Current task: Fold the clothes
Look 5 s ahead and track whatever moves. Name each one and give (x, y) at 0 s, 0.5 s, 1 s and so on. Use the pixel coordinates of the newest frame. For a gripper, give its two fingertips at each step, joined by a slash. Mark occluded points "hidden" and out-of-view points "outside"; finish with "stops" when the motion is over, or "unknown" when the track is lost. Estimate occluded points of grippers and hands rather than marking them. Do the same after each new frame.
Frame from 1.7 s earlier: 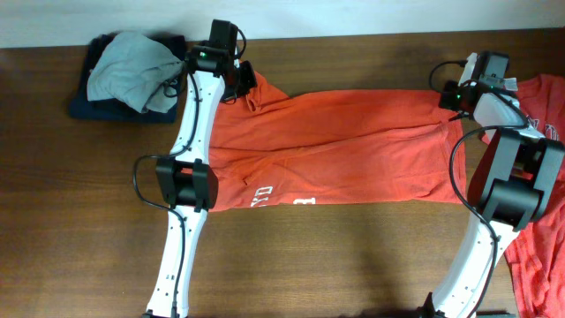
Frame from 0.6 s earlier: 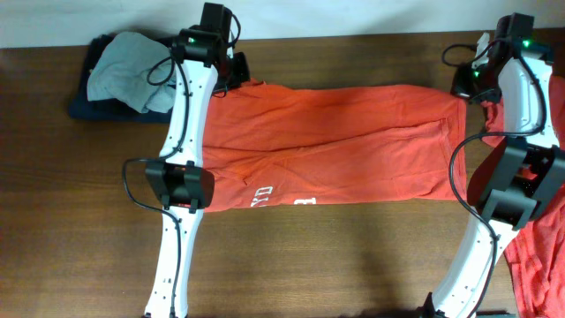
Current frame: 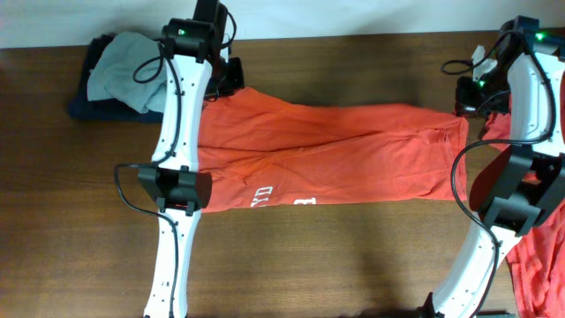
red soccer T-shirt: (323, 154) (320, 162) (317, 169) (315, 172) (303, 176) (299, 177) (296, 176) stops
robot's left gripper: (232, 93)/(232, 93) (226, 86)/(226, 86) (219, 147)/(219, 147) (212, 169)/(212, 169) (191, 185)/(191, 185) (184, 186)/(202, 185) (183, 155)/(203, 152) (207, 121)/(207, 121) (216, 133)/(216, 133) (227, 131)/(227, 131) (209, 157)/(209, 157)
robot's right gripper: (458, 114)/(458, 114) (454, 123)/(454, 123) (455, 136)/(455, 136) (448, 180)/(448, 181) (453, 189)/(453, 189) (445, 190)/(463, 194) (427, 145)/(452, 153) (412, 157)/(413, 157) (404, 168)/(404, 168) stops

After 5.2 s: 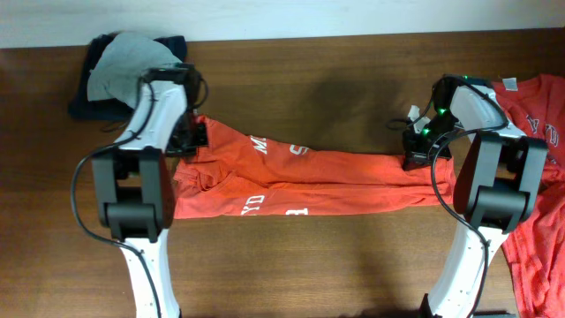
red soccer T-shirt: (293, 176) (293, 176) (293, 176) (293, 176) (293, 176) (293, 176) (303, 175) (316, 173) (326, 172) (321, 172) (318, 172)
robot's left gripper: (185, 162)/(185, 162) (173, 152)/(173, 152) (151, 109)/(163, 106) (132, 104)/(176, 92) stops
robot's right gripper: (404, 168)/(404, 168) (404, 168)/(404, 168) (425, 134)/(427, 135) (472, 146)/(495, 156) (434, 168)/(462, 177) (437, 178)/(439, 178) (465, 167)/(466, 167) (500, 137)/(500, 137) (388, 134)/(389, 134) (352, 150)/(356, 149) (357, 146)/(381, 142)

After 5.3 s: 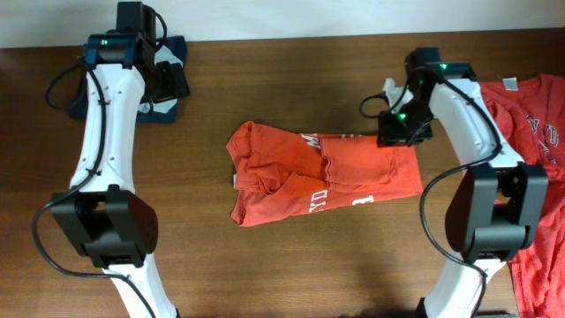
robot's right gripper: (379, 144)/(391, 143) (388, 135)/(391, 135) (370, 148)/(371, 148) (368, 144)/(369, 144) (377, 175)/(377, 175) (376, 152)/(377, 152) (329, 140)/(329, 140) (327, 131)/(328, 131) (437, 112)/(452, 115) (413, 158)/(431, 161) (399, 166)/(410, 168)

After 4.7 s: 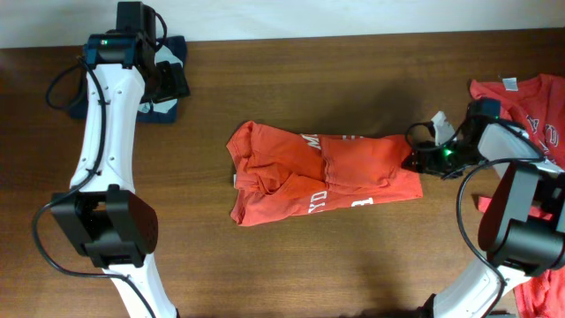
red soccer T-shirt: (318, 173) (319, 172) (393, 158) (390, 154) (364, 159) (359, 160) stops
robot's left gripper: (132, 104)/(176, 92) (132, 104)/(176, 92) (132, 104)/(176, 92) (132, 104)/(176, 92) (132, 104)/(176, 92) (132, 104)/(176, 92) (131, 104)/(175, 92) (132, 104)/(175, 92) (124, 91)/(168, 78) (203, 86)/(242, 80) (295, 133)/(330, 143)
robot's right gripper: (403, 166)/(422, 169) (404, 165)/(405, 166) (475, 135)/(475, 135) (433, 117)/(434, 117) (335, 147)/(344, 143) (352, 178)/(353, 177) (343, 122)/(343, 122) (313, 115)/(318, 115) (453, 90)/(483, 108) (458, 92)/(488, 110) (458, 92)/(488, 110)

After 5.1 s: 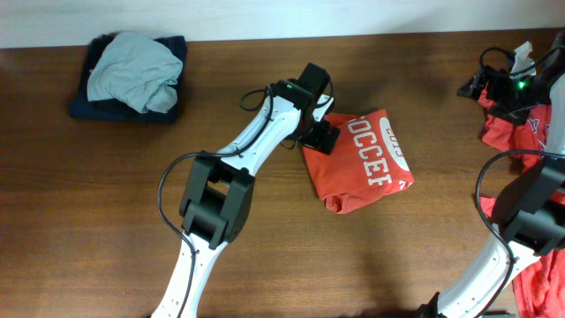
red soccer T-shirt: (357, 160) (357, 160) (359, 161) (337, 144) (275, 109) (223, 86) (177, 71) (141, 61) (138, 67) (135, 70) (133, 71)
robot's left gripper: (298, 136)/(332, 147) (301, 136)/(335, 147) (327, 146)/(329, 147) (304, 126)/(308, 127) (246, 89)/(251, 90) (202, 67)/(207, 68) (160, 38)/(166, 38) (91, 52)/(97, 52) (80, 84)/(112, 78) (59, 44)/(78, 37) (100, 81)/(100, 81)

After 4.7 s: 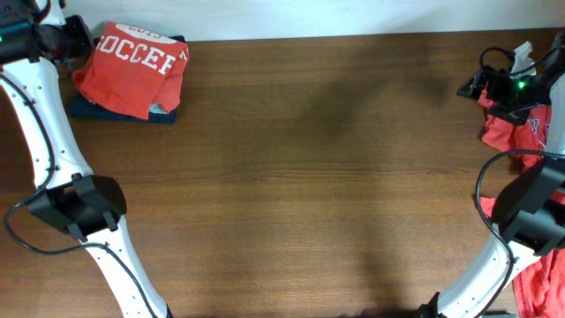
robot's left gripper: (84, 46)/(93, 42) (91, 101)/(91, 101) (98, 59)/(98, 59) (145, 68)/(145, 68) (168, 87)/(168, 87) (151, 46)/(151, 46) (96, 36)/(137, 18) (96, 43)/(138, 24) stops
robot's right gripper: (458, 92)/(488, 110) (458, 92)/(488, 110) (458, 92)/(488, 110) (458, 92)/(488, 110) (458, 92)/(488, 110) (458, 92)/(488, 110) (458, 92)/(488, 110) (458, 92)/(488, 110) (452, 91)/(482, 108) (374, 67)/(417, 58) (421, 187)/(489, 137)

